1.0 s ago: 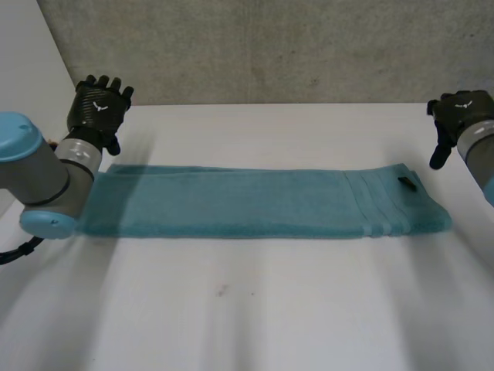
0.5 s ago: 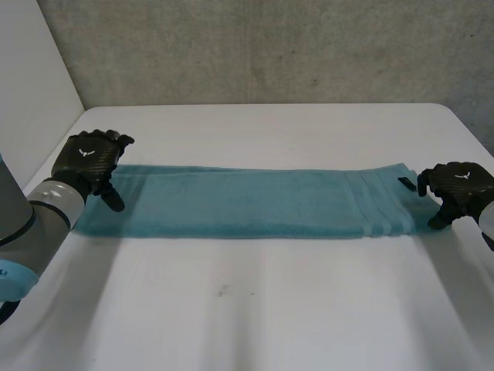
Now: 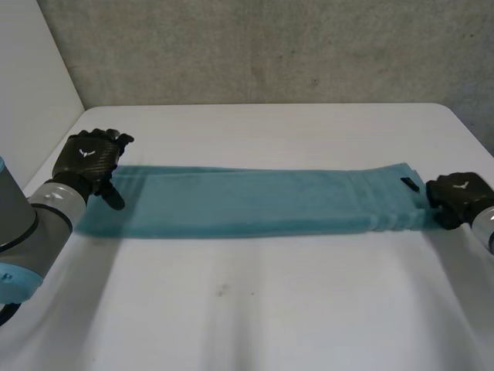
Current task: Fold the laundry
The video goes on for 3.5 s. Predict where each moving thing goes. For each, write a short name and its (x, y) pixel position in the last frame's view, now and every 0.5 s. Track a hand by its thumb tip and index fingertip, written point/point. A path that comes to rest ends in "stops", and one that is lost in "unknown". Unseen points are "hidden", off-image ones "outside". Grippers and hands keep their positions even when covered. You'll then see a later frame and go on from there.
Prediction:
teal towel: (262, 202) (328, 213) (268, 212) (271, 212) (261, 213) (232, 215) stops
left robot hand: (120, 206)/(132, 139) (117, 206)/(128, 138) (116, 207)/(128, 139) (166, 209)/(186, 142) (190, 200)/(211, 132) (174, 178)/(188, 104) (205, 241)/(208, 184) (130, 128)/(138, 42)
right robot hand: (438, 219)/(432, 205) (489, 158)/(484, 142) (219, 243)/(179, 201) (314, 230)/(296, 197) (339, 215)/(328, 176) (259, 197)/(233, 129) (269, 237)/(257, 186) (372, 123)/(371, 43)

